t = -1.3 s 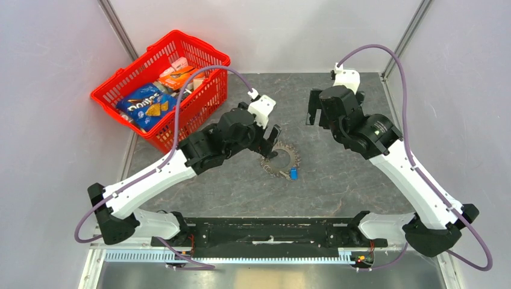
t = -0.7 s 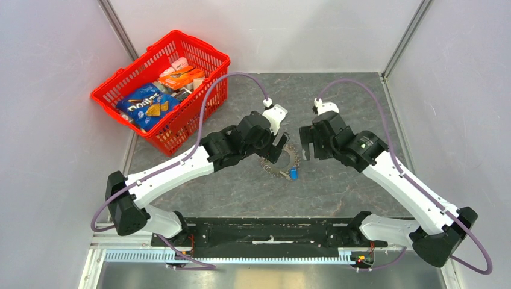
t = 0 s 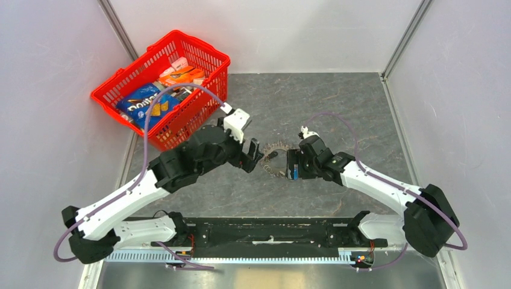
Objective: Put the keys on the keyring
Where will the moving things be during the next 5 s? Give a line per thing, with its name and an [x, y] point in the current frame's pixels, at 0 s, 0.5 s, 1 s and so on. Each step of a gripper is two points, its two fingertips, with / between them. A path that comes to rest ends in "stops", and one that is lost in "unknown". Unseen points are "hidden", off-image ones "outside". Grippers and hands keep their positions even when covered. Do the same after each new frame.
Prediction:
key with blue tag: [291, 173] hidden hidden hidden hidden hidden [311, 190] stops
robot's left gripper: [242, 140]/[262, 154] [233, 146]/[252, 161] [234, 151]/[253, 166] stops
robot's right gripper: [287, 174]/[306, 173] [286, 174]/[300, 174] [290, 176]/[300, 176] [290, 174]/[295, 174] [293, 177]/[296, 178] [306, 175]/[309, 175] [316, 183]/[317, 183] [317, 183]/[326, 186] [304, 165]/[316, 168] [296, 151]/[308, 153] [286, 145]/[297, 146]

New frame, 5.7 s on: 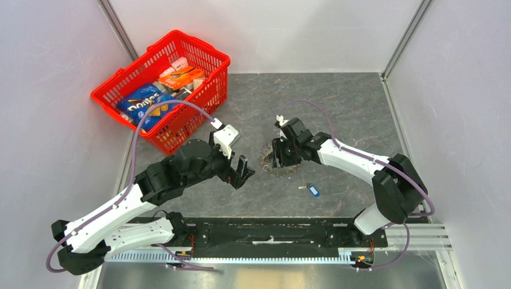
large metal keyring with small rings: [280, 160] [280, 160] [280, 160] [280, 160] [280, 160] [280, 160] [279, 159] [276, 159] [276, 167] [278, 162] [277, 175]
robot's left gripper: [235, 154]/[253, 170] [237, 155]/[254, 172] [237, 156]/[255, 172] [237, 156]/[254, 173] [237, 156]/[254, 173] [237, 156]/[254, 173] [236, 156]/[253, 173] [238, 157]/[254, 174] [245, 160]/[257, 180] [250, 161]/[262, 181] [257, 158]/[265, 180]
robot's right gripper: [274, 166]/[282, 164] [277, 169]/[282, 168] [276, 173]/[282, 172] [276, 174]/[282, 173] [277, 173]/[280, 173] [277, 173]/[279, 173] [278, 173]/[278, 173] [278, 159]/[278, 159] [279, 151]/[279, 151] [280, 149]/[280, 149] [283, 155]/[283, 155]

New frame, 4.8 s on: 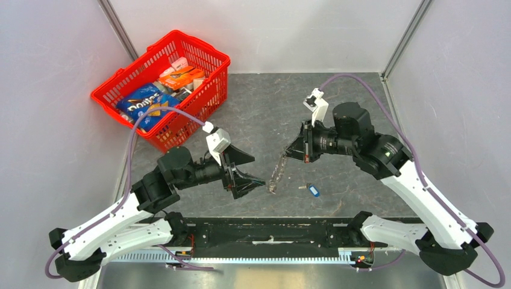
large metal keyring with small rings: [278, 172] [276, 180] [280, 165] [277, 165] [270, 161] [268, 145] [271, 148] [269, 152] [268, 159] [270, 162] [271, 171]
robot's left gripper: [255, 159]/[264, 180] [261, 158]/[266, 181] [261, 160]/[266, 183] [263, 163]/[270, 183] [263, 166]/[270, 185] [264, 160]/[275, 176] [251, 144]/[266, 161] [259, 144]/[272, 166] [270, 151]/[275, 161] [273, 156]/[273, 156] [271, 167]/[271, 167]
robot's right gripper: [282, 153]/[282, 153] [283, 157]/[283, 157] [285, 147]/[285, 147] [282, 157]/[282, 157] [271, 150]/[271, 150] [272, 135]/[272, 135] [275, 133]/[275, 133] [273, 140]/[273, 140] [274, 145]/[274, 145] [275, 147]/[275, 147] [275, 146]/[279, 148]

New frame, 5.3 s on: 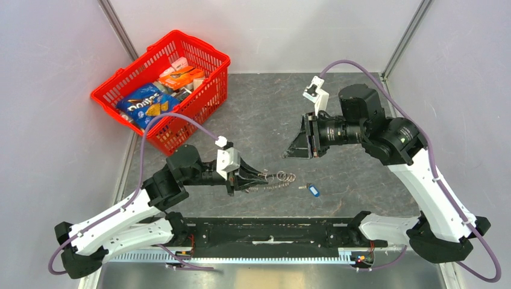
large metal keyring with small rings: [272, 181] [269, 207] [267, 224] [264, 228] [262, 230] [262, 231] [261, 232] [260, 233] [259, 231] [261, 223] [264, 213]
robot's left gripper: [268, 179]/[268, 179] [267, 206]/[267, 206] [263, 218]/[263, 218] [262, 220]/[262, 220] [259, 222]/[259, 222] [258, 222]/[258, 222] [257, 223]/[257, 223] [256, 225]/[256, 225] [255, 224]/[255, 224] [257, 215]/[257, 215] [259, 208]/[259, 208]
robot's right gripper: [283, 154]/[287, 152] [279, 180]/[279, 175] [275, 213]/[272, 203] [274, 202]/[272, 191] [265, 203]/[262, 192] [264, 208]/[261, 197] [259, 213]/[256, 202] [258, 215]/[256, 209] [259, 212]/[259, 212] [261, 201]/[261, 201] [263, 194]/[263, 194]

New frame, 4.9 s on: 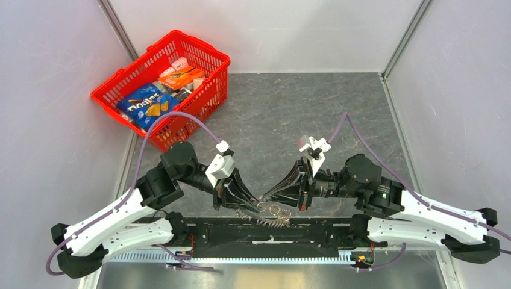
large metal keyring with small rings: [263, 214] [264, 208] [261, 204] [259, 219] [259, 225] stops
robot's left gripper: [259, 209]/[259, 209] [259, 201]/[259, 201] [255, 201]/[255, 201] [253, 218]/[253, 218] [253, 221]/[253, 221] [256, 220]/[256, 220] [254, 221]/[254, 221] stops
robot's right gripper: [263, 195]/[263, 195] [265, 187]/[265, 187] [263, 172]/[263, 172] [257, 184]/[258, 174] [265, 207]/[261, 188] [260, 206]/[257, 187] [255, 210]/[251, 191] [254, 213]/[249, 197] [251, 211]/[251, 210] [255, 206]/[255, 206] [258, 205]/[258, 205]

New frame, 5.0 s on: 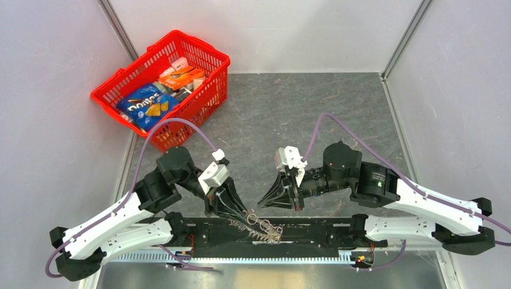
large metal keyring with small rings: [256, 227] [256, 227] [252, 231] [242, 242] [242, 242] [242, 242] [242, 242] [243, 242] [246, 240] [255, 226] [256, 220]
robot's left gripper: [251, 222]/[251, 222] [251, 222]/[251, 222] [247, 226]/[247, 226] [232, 237]/[232, 237] [233, 237]/[233, 237] [233, 237]/[233, 237] [233, 237]/[233, 237] [234, 237]/[234, 237] [235, 236]/[235, 236] [246, 221]/[246, 221] [255, 199]/[247, 219]
robot's right gripper: [258, 204]/[258, 204] [252, 207]/[251, 197] [256, 207]/[254, 192] [245, 213]/[243, 201] [237, 217]/[235, 207] [235, 222]/[232, 214] [233, 225]/[231, 222] [232, 227]/[232, 226] [236, 226]/[236, 226] [246, 211]/[246, 211] [253, 208]/[253, 208]

